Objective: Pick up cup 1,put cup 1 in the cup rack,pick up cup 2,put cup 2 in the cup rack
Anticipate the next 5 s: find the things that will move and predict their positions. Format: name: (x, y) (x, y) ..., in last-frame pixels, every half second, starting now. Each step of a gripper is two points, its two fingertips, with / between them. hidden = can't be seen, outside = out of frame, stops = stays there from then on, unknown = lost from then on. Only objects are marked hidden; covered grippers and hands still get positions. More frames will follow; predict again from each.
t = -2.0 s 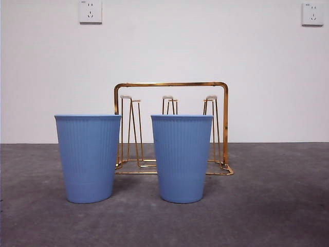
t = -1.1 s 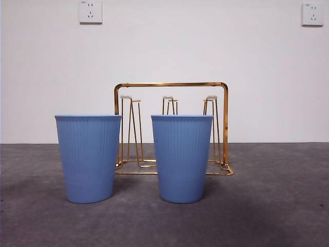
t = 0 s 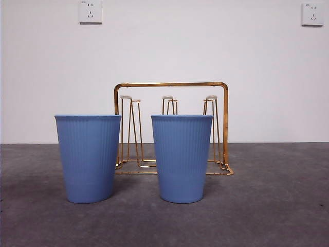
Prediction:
blue ribbed plastic cup: (182, 156) (182, 156) (182, 156) (183, 156) (189, 151) hidden hidden hidden hidden hidden hidden
right black gripper: outside outside (184, 99)/(234, 116) (195, 127)/(221, 138) (212, 136)/(217, 138) outside outside outside outside outside outside

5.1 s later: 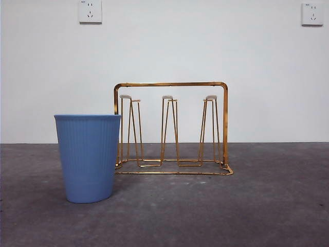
blue ribbed plastic cup: hidden hidden hidden hidden hidden (220, 2) (222, 21) (219, 53) (212, 63) (213, 81) (213, 98)
left black gripper: outside outside outside outside outside outside (201, 17)/(241, 7) (201, 53)/(238, 49) (194, 63)/(230, 60) (196, 80)/(231, 78) (195, 97)/(230, 95)

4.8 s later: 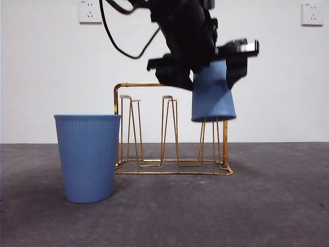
blue ribbed plastic cup: (213, 92) (212, 109) (211, 123) (212, 125) (213, 125) (214, 125) (209, 125) stops
right black gripper: outside outside outside outside outside outside outside outside outside (143, 29)/(166, 48) (106, 91)/(131, 103)
left black gripper: (195, 91)/(230, 89) (195, 107)/(230, 106) (193, 121)/(229, 120) (195, 123)/(230, 122) (193, 128)/(232, 126) (195, 141)/(239, 140) (190, 153)/(238, 152) (193, 149)/(244, 145) outside outside outside

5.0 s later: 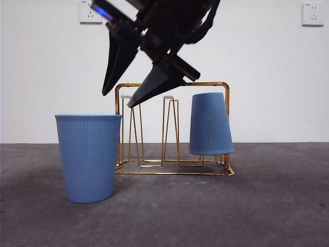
blue ribbed plastic cup: (88, 156) (88, 156) (87, 144) hidden hidden hidden hidden hidden hidden hidden hidden
right black gripper: (104, 95)/(129, 107) (100, 127)/(135, 140) (117, 139)/(121, 142) outside outside outside outside outside outside outside outside

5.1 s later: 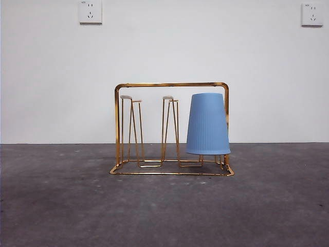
blue ribbed plastic cup: hidden hidden (127, 0) (123, 1) (117, 20) (115, 48) (125, 74) (130, 98) (130, 113) (129, 121) (129, 125)
left black gripper: outside outside outside outside (96, 29)/(139, 25) (96, 53)/(138, 51) (107, 78)/(147, 79) (112, 100)/(151, 102) (113, 116)/(151, 119) (112, 123)/(150, 127) (110, 130)/(150, 134)

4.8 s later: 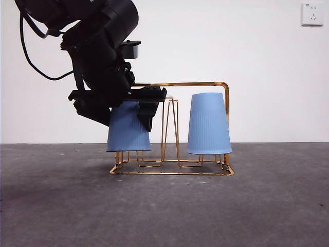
left black gripper: (111, 127)/(150, 132) (110, 134)/(151, 138) (106, 141)/(150, 145) (96, 144)/(142, 149) (82, 101)/(132, 95) outside outside outside outside outside outside

